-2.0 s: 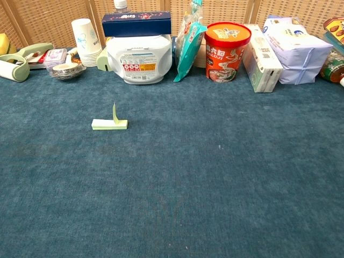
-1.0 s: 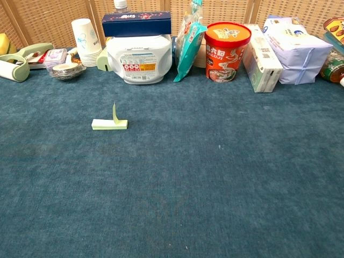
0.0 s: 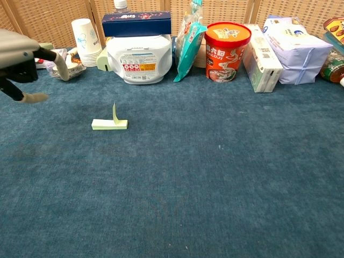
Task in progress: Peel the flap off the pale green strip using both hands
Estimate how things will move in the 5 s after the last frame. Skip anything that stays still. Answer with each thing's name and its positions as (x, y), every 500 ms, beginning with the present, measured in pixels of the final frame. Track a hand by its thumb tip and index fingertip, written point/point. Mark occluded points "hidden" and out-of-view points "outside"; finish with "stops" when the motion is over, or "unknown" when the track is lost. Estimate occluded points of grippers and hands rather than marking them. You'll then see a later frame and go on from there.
pale green sticky note pad: (110, 125) (110, 125) (110, 125) (110, 125) (110, 125) (110, 125) (111, 123) (109, 117) (101, 94) (102, 85) (107, 84)
pale green paper flap: (116, 115) (116, 115) (116, 115) (116, 115) (116, 115) (116, 115) (116, 114) (113, 109) (103, 85) (103, 74) (110, 74)
left robot hand: (47, 97)/(66, 80) (71, 113)/(79, 96) (88, 124)/(91, 108) (99, 131)/(102, 117) (102, 132)/(106, 119) (105, 131)/(110, 119) (106, 128)/(109, 118) (104, 121)/(108, 111) (95, 97)/(104, 84) (95, 89)/(107, 76) (100, 86)/(113, 76)

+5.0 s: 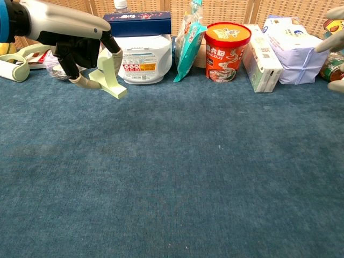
pale green sticky note pad: (107, 84) (121, 78) (131, 82) (141, 81) (149, 82) (159, 84) (169, 84) (173, 86) (175, 87) (178, 89) (180, 86)
pale green paper flap: (110, 74) (125, 67) (135, 70) (146, 69) (155, 71) (166, 73) (176, 73) (177, 74) (181, 75) (185, 75) (186, 73)
left robot hand: (100, 86)/(113, 76) (114, 80)/(128, 71) (123, 83)/(137, 74) (133, 82)/(148, 73) (141, 83)/(155, 74) (152, 85)/(166, 75) (161, 85)/(172, 75) (165, 88)/(175, 77) (167, 89)/(176, 79) (169, 90)/(179, 80) (172, 88)/(181, 78)
right robot hand: (328, 85)/(325, 16) (291, 83)/(281, 32) (270, 70)/(261, 44) (249, 76)/(248, 60) (233, 68)/(234, 54) (212, 65)/(213, 50) (195, 71)/(196, 56) (186, 75)/(186, 60) (181, 75)/(180, 58) (174, 76)/(175, 61) (172, 81)/(174, 67)

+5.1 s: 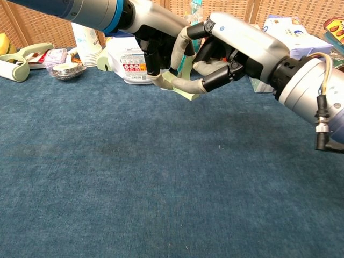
pale green sticky note pad: (180, 86) (178, 87) (176, 87) (171, 84) (171, 85) (174, 85) (176, 85) (176, 86) (176, 88) stops
pale green paper flap: (187, 73) (184, 74) (182, 74) (178, 73) (178, 74) (182, 74) (185, 75) (187, 78) stops
left robot hand: (172, 88)/(181, 78) (170, 89)/(179, 79) (168, 89)/(176, 79) (164, 86)/(172, 76) (164, 87)/(172, 77) (167, 87)/(175, 77) (169, 87)/(177, 77) (169, 87)/(177, 79) (169, 90)/(177, 81) stops
right robot hand: (171, 82)/(174, 68) (173, 82)/(175, 68) (177, 83)/(177, 67) (187, 84)/(180, 57) (191, 84)/(186, 61) (187, 84)/(182, 62) (184, 86)/(181, 68) (182, 87)/(184, 74) (182, 82)/(187, 75) (184, 80)/(191, 75) (185, 79)/(193, 76)

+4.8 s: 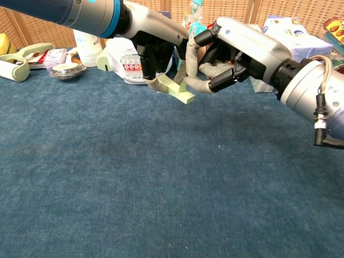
pale green sticky note pad: (175, 89) (175, 89) (166, 83) (151, 85) (147, 86) (143, 94) (138, 112) (135, 122) stops
pale green paper flap: (189, 79) (189, 78) (199, 76) (218, 68) (253, 81) (280, 92) (275, 102) (254, 109) stops
left robot hand: (168, 91)/(176, 83) (168, 91)/(176, 83) (159, 88)/(168, 77) (144, 87)/(153, 80) (140, 88)/(147, 80) (141, 86)/(144, 80) (145, 79)/(144, 77) (129, 65)/(127, 63) (106, 52)/(105, 51) outside outside
right robot hand: (185, 80)/(192, 76) (185, 79)/(194, 76) (201, 75)/(210, 73) (220, 64)/(239, 68) (255, 78)/(276, 81) (281, 89)/(288, 88) (287, 96)/(274, 72) (294, 96)/(287, 46) (310, 90)/(305, 38) outside outside

